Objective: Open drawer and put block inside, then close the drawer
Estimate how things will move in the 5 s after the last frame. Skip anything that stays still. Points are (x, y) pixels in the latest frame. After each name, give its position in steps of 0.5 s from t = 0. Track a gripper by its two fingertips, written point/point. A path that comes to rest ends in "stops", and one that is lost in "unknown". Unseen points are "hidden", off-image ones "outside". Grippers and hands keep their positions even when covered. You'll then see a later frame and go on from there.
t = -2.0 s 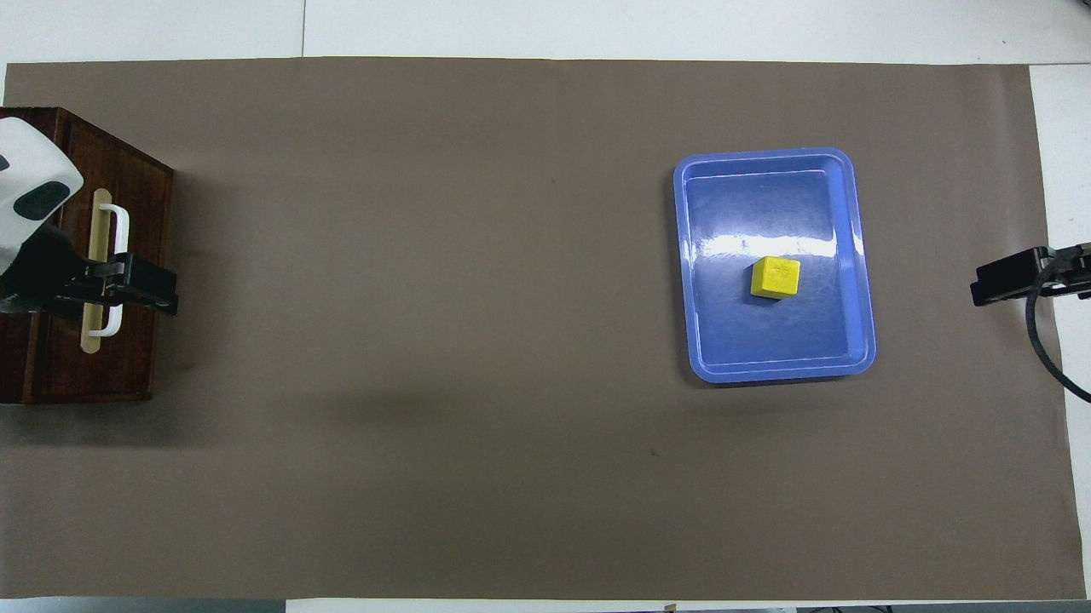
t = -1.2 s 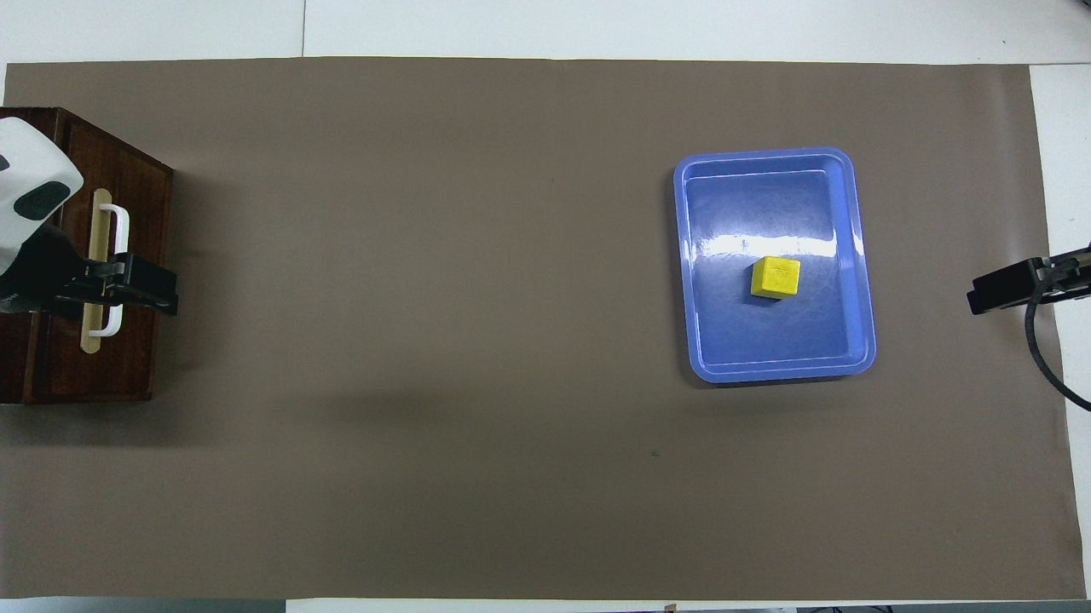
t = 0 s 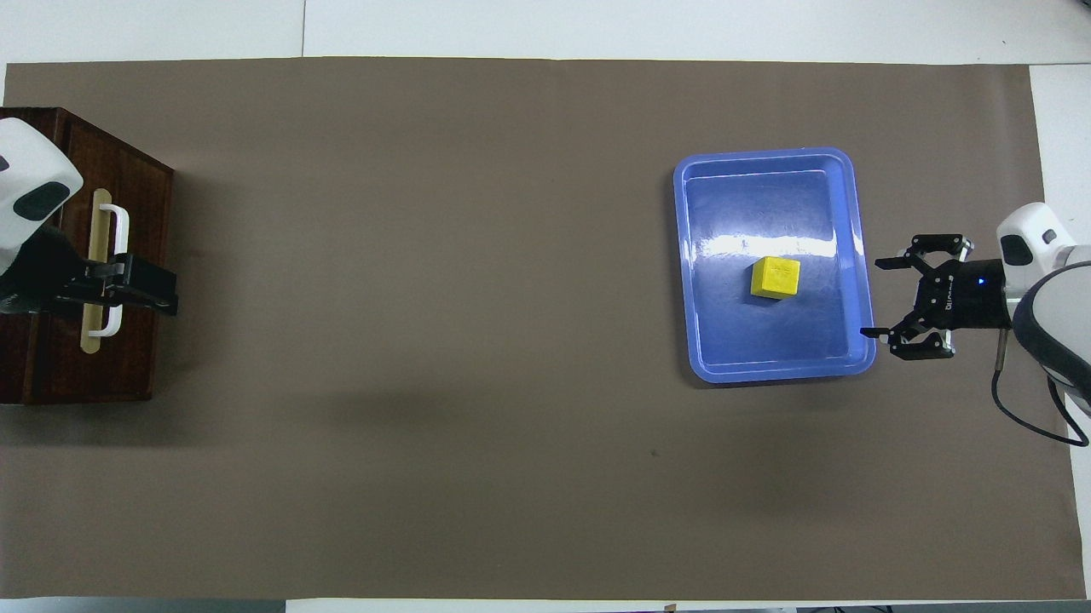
yellow block: (776, 278) (776, 278) (776, 278) (776, 278) (776, 278) (776, 277) (776, 266) (775, 266) (773, 266) (760, 263) (696, 263)
robot's left gripper: (166, 304)/(75, 310) (166, 304)/(75, 310) (166, 304)/(75, 310) (166, 304)/(75, 310) (166, 304)/(75, 310) (166, 304)/(75, 310) (166, 304)/(75, 310) (167, 304)/(76, 310) (175, 302)/(83, 307) (176, 286)/(84, 293) (177, 281)/(85, 288)
robot's right gripper: (877, 266)/(864, 329) (828, 252)/(815, 312) (791, 248)/(780, 306) (792, 242)/(784, 302) (781, 236)/(771, 296) (781, 236)/(772, 295) (775, 246)/(769, 281) (775, 245)/(769, 280) (775, 245)/(769, 280) (751, 243)/(747, 278) (705, 241)/(703, 282)

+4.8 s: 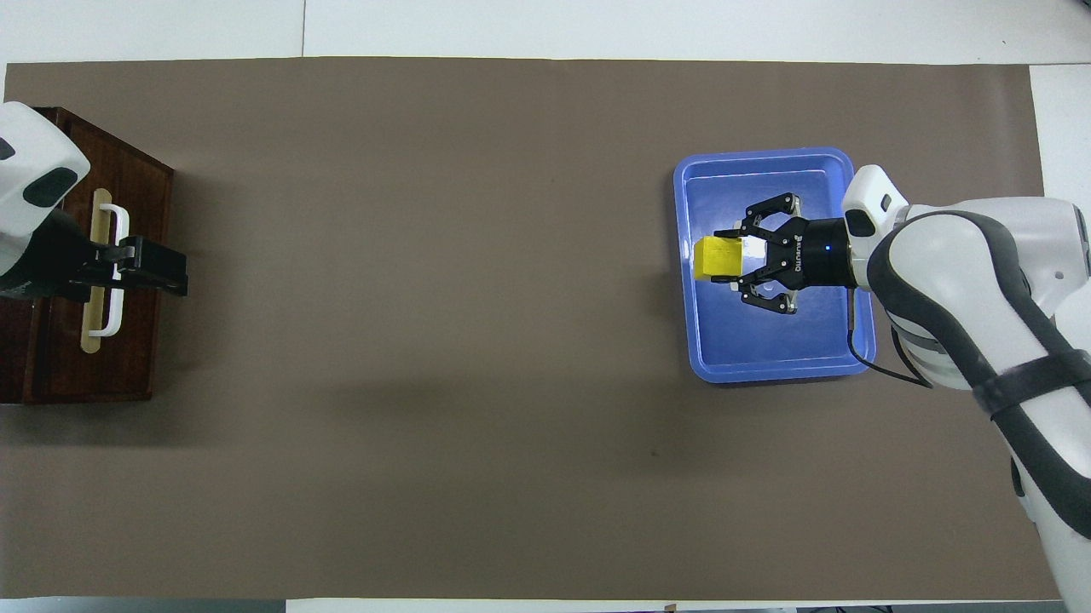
yellow block: (718, 257) (647, 276) (548, 316) (498, 333) (489, 334) (488, 328) (486, 321) (484, 320) (484, 320) (518, 302) (583, 276)
wooden drawer with white handle: (82, 264) (82, 264) (82, 264) (82, 264) (82, 264) (82, 264) (82, 264) (82, 264) (82, 264) (113, 263) (141, 263)
robot's left gripper: (176, 284)/(85, 292) (216, 264)/(127, 289) (274, 223)/(215, 286) (285, 198)/(256, 275) (298, 201)/(269, 278) (299, 223)/(243, 279) (242, 258)/(162, 261) (177, 257)/(98, 241) (214, 262)/(140, 251) (308, 254)/(238, 256) (326, 248)/(256, 255)
robot's right gripper: (715, 236)/(713, 275) (667, 246)/(665, 292) (538, 289)/(535, 340) (492, 303)/(489, 354) (484, 306)/(482, 358) (481, 296)/(481, 349) (481, 291)/(480, 344) (480, 290)/(479, 342) (479, 291)/(478, 344) (520, 270)/(517, 321) (593, 244)/(587, 293)

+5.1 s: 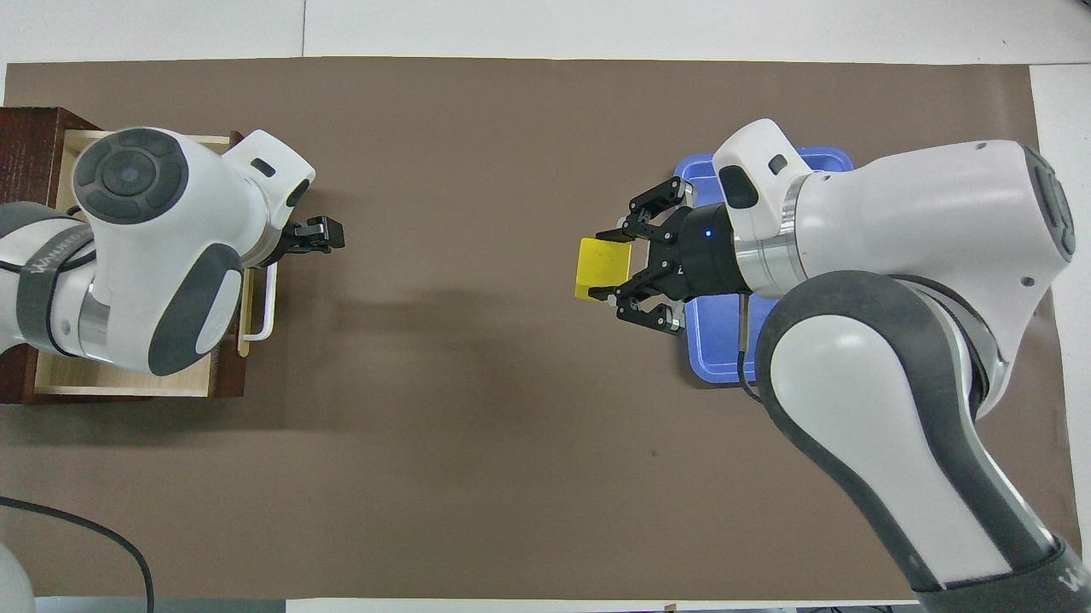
yellow block: (603, 269) (610, 269) (579, 279) (563, 282) (554, 283) (552, 281) (552, 279) (538, 270) (425, 222) (153, 198) (119, 234)
robot's left gripper: (322, 243)/(250, 252) (361, 205)/(312, 265) (469, 220)/(458, 299) (537, 254)/(534, 335) (539, 254)/(538, 336) (542, 266)/(543, 316) (540, 265)/(541, 314) (526, 254)/(529, 304) (419, 205)/(425, 255) (150, 182)/(155, 231) (115, 217)/(112, 263)
robot's right gripper: (600, 241)/(594, 290) (608, 241)/(602, 289) (577, 251)/(572, 300) (553, 258)/(549, 310) (549, 257)/(546, 309) (548, 256)/(545, 308) (547, 254)/(543, 306) (555, 235)/(549, 324) (580, 225)/(572, 313) (697, 206)/(688, 287) (817, 194)/(801, 270)

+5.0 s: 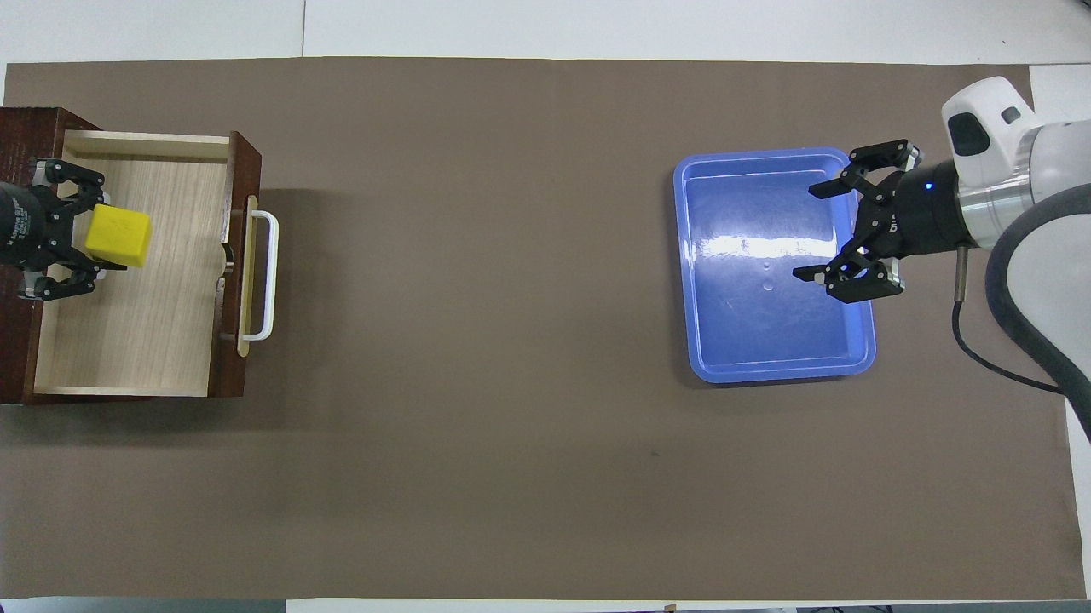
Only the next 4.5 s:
yellow block: (118, 235) (170, 197) (202, 173) (201, 172) hidden hidden hidden hidden hidden hidden
wooden drawer with white handle: (147, 264) (147, 264) (146, 264) (133, 264) (81, 264) stops
robot's left gripper: (118, 217)/(115, 262) (166, 187)/(153, 263) (254, 208)/(242, 279) (236, 209)/(228, 278) (74, 197)/(67, 268) (95, 186)/(68, 256) (98, 261)/(13, 303) (154, 296)/(64, 310) (153, 290)/(61, 296) (145, 295)/(52, 299)
robot's right gripper: (814, 194)/(798, 270) (895, 195)/(872, 267) (932, 213)/(898, 277) (1009, 254)/(945, 297) outside/(1001, 316) outside/(998, 292) (1084, 276)/(991, 280) stops

